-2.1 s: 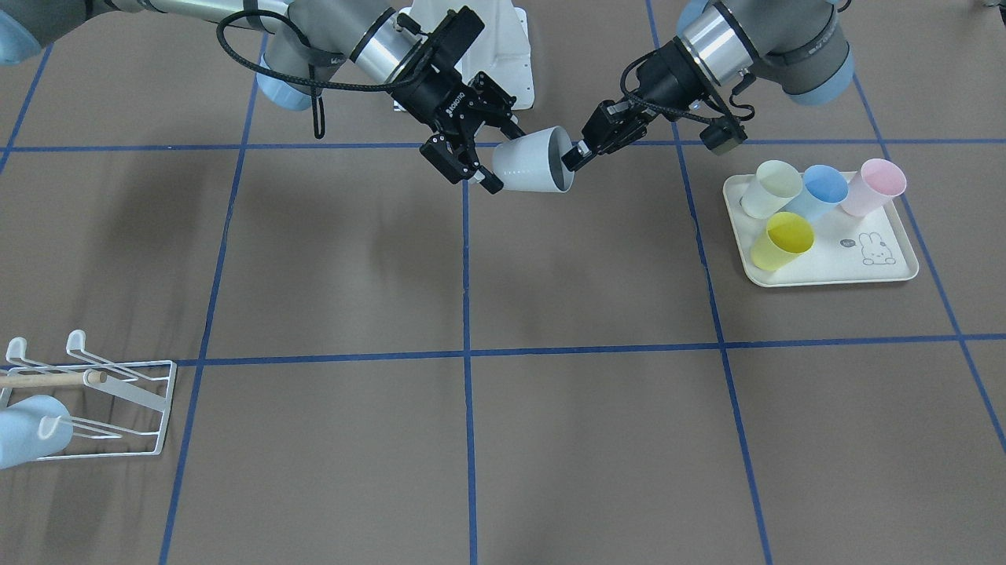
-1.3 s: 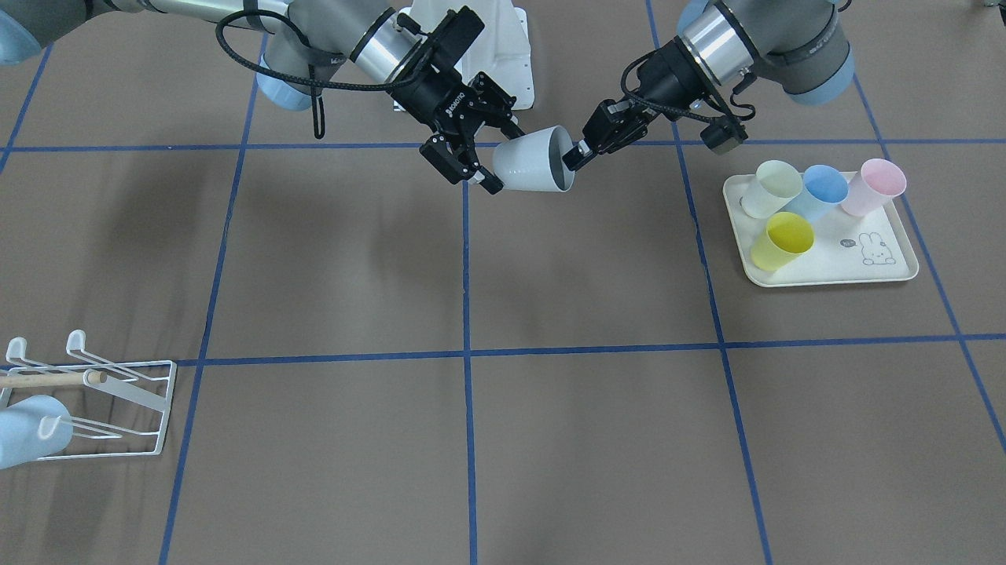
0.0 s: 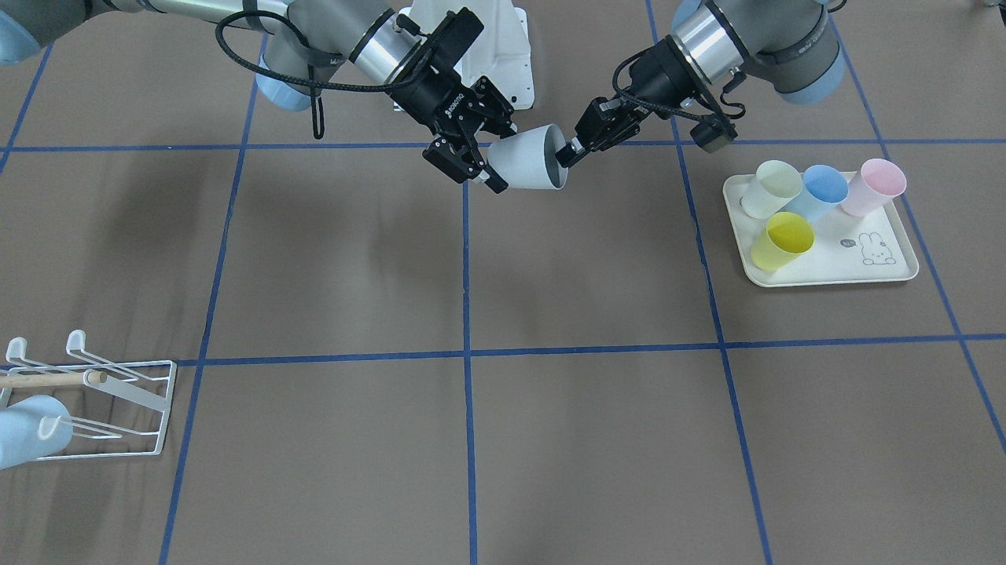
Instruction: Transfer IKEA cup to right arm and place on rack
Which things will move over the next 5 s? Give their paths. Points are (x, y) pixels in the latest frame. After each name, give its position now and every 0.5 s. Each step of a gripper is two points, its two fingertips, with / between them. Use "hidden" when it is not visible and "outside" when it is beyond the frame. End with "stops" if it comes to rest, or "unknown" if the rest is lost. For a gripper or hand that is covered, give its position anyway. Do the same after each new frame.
white cup: (527, 159) (527, 159) (527, 160) (472, 231) (353, 321) (157, 386) hidden hidden hidden hidden hidden
robot's left gripper: (563, 161)/(562, 161) (566, 161)/(559, 158) (614, 170)/(581, 151) (696, 192)/(659, 170) (716, 197)/(677, 176) stops
robot's right gripper: (523, 152)/(501, 188) (524, 153)/(505, 185) (521, 156)/(502, 188) (483, 210)/(457, 238) (355, 310)/(320, 335) (148, 360)/(112, 394) outside outside outside outside outside

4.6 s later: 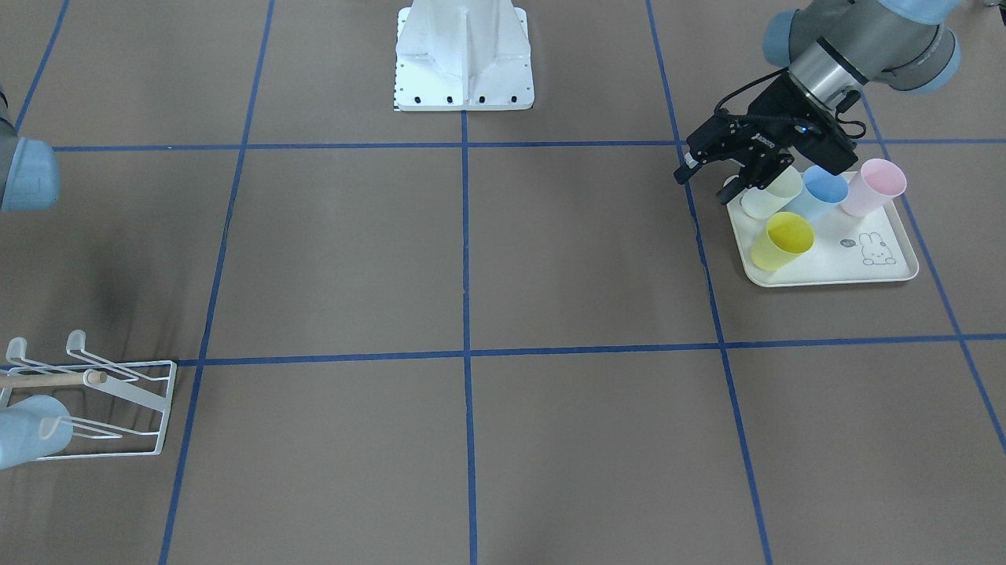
robot's left gripper: (719, 200)/(680, 180) (718, 201)/(679, 181) (718, 201)/(678, 181) (718, 201)/(679, 181) (717, 201)/(678, 181) (717, 201)/(677, 181) (716, 201)/(677, 180) (716, 200)/(677, 179) (743, 203)/(701, 180) (855, 217)/(802, 194) (941, 230)/(874, 213)
robot's right gripper: outside outside outside outside outside outside outside outside outside (85, 347)/(43, 400) (237, 293)/(185, 335)

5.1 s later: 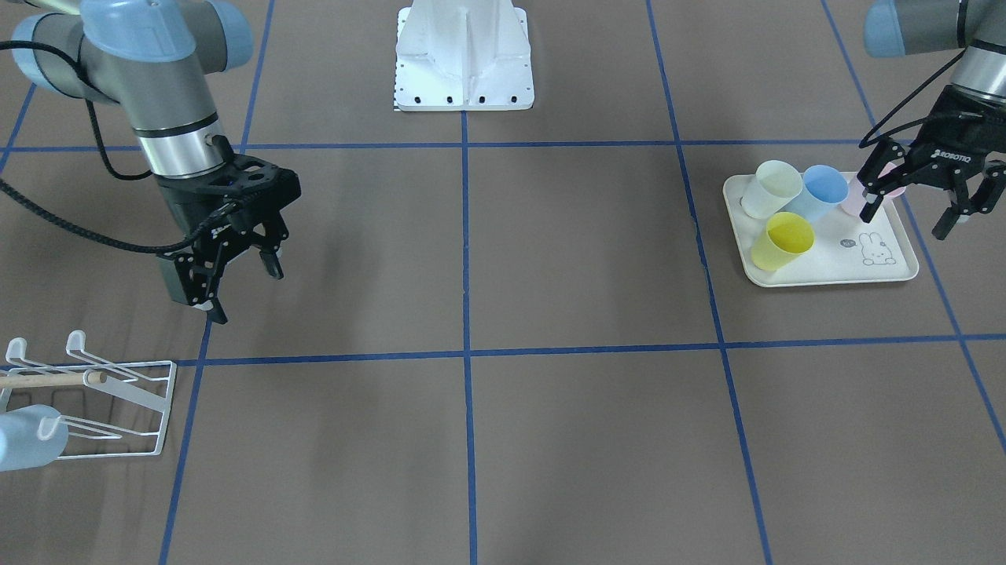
yellow cup: (783, 242) (783, 242) (783, 242) (783, 242) (783, 242) (783, 242) (784, 242) (784, 242) (729, 212) (656, 173) (584, 134)
robot's left gripper: (937, 235)/(868, 219) (847, 236)/(789, 217) (835, 232)/(781, 215) (836, 237)/(786, 223) (827, 241)/(792, 231) (815, 241)/(798, 236) (804, 241)/(803, 240) (810, 244)/(809, 243) (787, 214)/(786, 214) (704, 173)/(703, 172) (613, 139)/(612, 138)
robot's right gripper: (274, 278)/(223, 319) (319, 253)/(269, 292) (322, 252)/(272, 290) (322, 252)/(272, 290) (322, 252)/(272, 290) (321, 253)/(271, 291) (320, 254)/(271, 292) (324, 253)/(275, 291) (349, 250)/(305, 289) (393, 226)/(359, 267) (435, 190)/(410, 233)

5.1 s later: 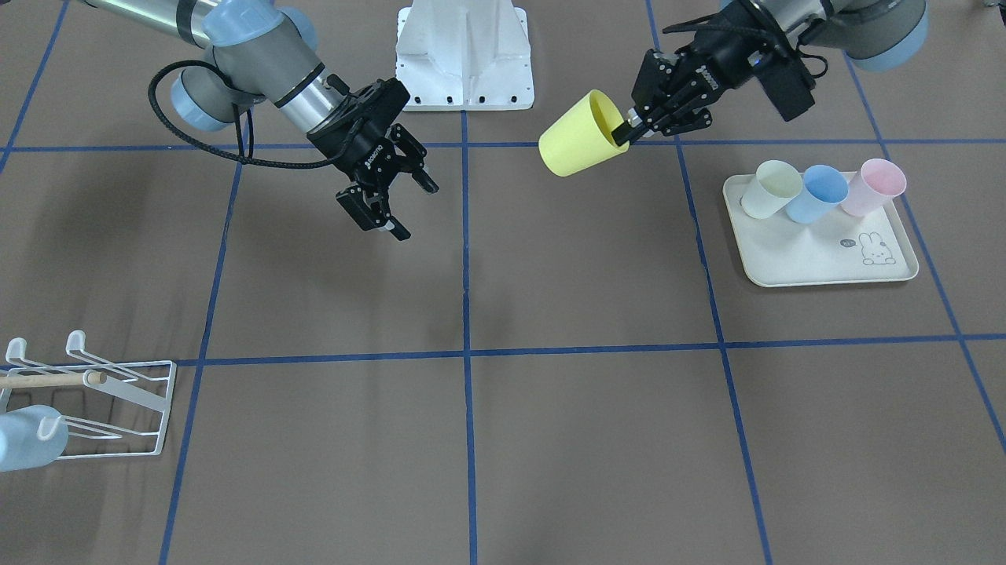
yellow cup: (583, 133) (546, 135) (509, 136) (487, 135) (481, 133) (477, 133) (475, 136) (474, 138) (473, 140) (462, 159) (433, 209)
robot's left gripper: (590, 130)/(589, 129) (544, 124)/(543, 124) (531, 143)/(530, 143) (517, 141)/(517, 141) (512, 140)/(511, 139) (509, 144)/(508, 144) (507, 147)/(507, 146) (506, 146)/(505, 145) (504, 145)/(503, 144) (503, 144)/(502, 143) (528, 154)/(493, 126)
robot's right gripper: (442, 183)/(419, 226) (454, 166)/(433, 211) (463, 148)/(444, 194) (467, 138)/(449, 184) (469, 135)/(451, 182) (470, 134)/(453, 181) (472, 136)/(455, 180) (473, 138)/(458, 178) (473, 140)/(460, 176) stops

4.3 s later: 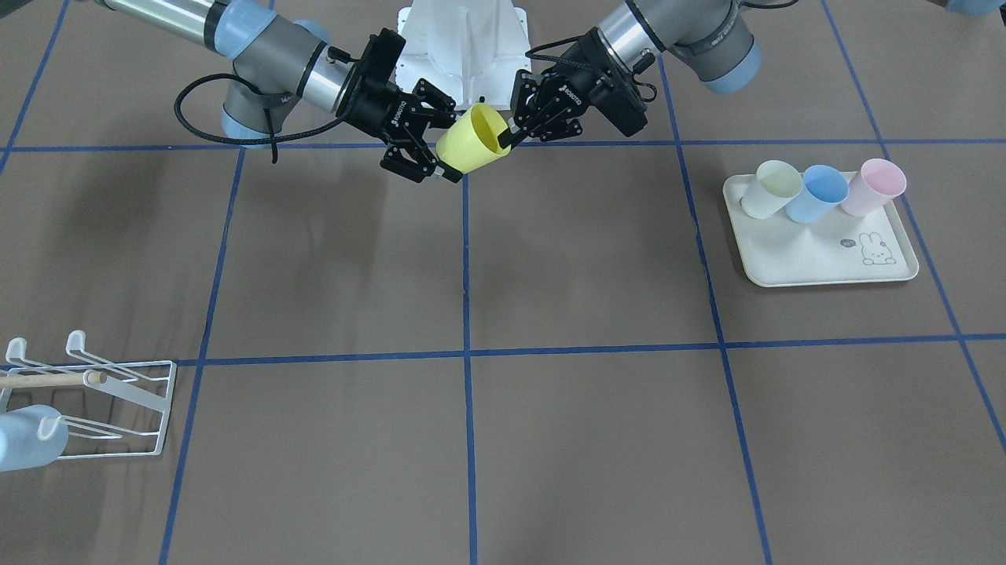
yellow cup: (473, 140) (444, 190) (415, 240) (385, 290) (241, 357) (89, 425) (6, 460) (11, 454) (16, 450) (26, 445) (40, 440)
robot's left gripper: (504, 144)/(503, 144) (514, 149)/(492, 132) (572, 178)/(530, 146) (660, 211)/(613, 185) stops
robot's right gripper: (473, 141)/(460, 176) (471, 143)/(458, 177) (453, 182)/(436, 214) (373, 292)/(343, 321) (252, 374)/(223, 407) (23, 439)/(6, 482) outside outside outside outside outside

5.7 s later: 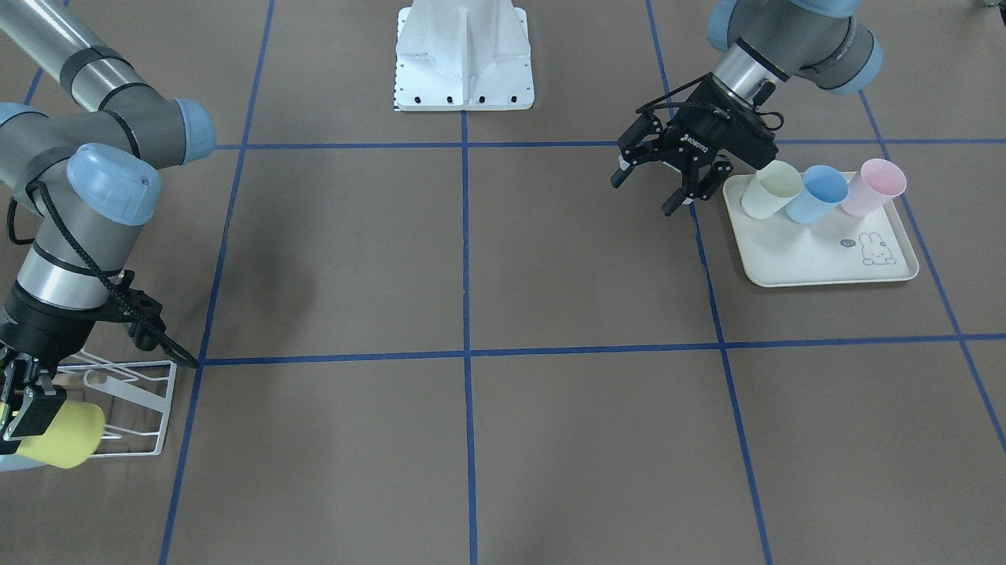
robot's left gripper: (664, 211)/(617, 185) (664, 211)/(617, 185) (674, 208)/(627, 181) (753, 199)/(702, 174) (819, 189)/(766, 169) (919, 197)/(861, 179) (977, 199)/(916, 182) (970, 197)/(914, 180) (941, 199)/(890, 180) (927, 200)/(885, 184) (902, 197)/(900, 196)
robot's right gripper: outside/(6, 449) outside/(15, 451) (50, 386)/(53, 435) (189, 335)/(152, 374) (326, 280)/(274, 311) (372, 257)/(320, 288) stops

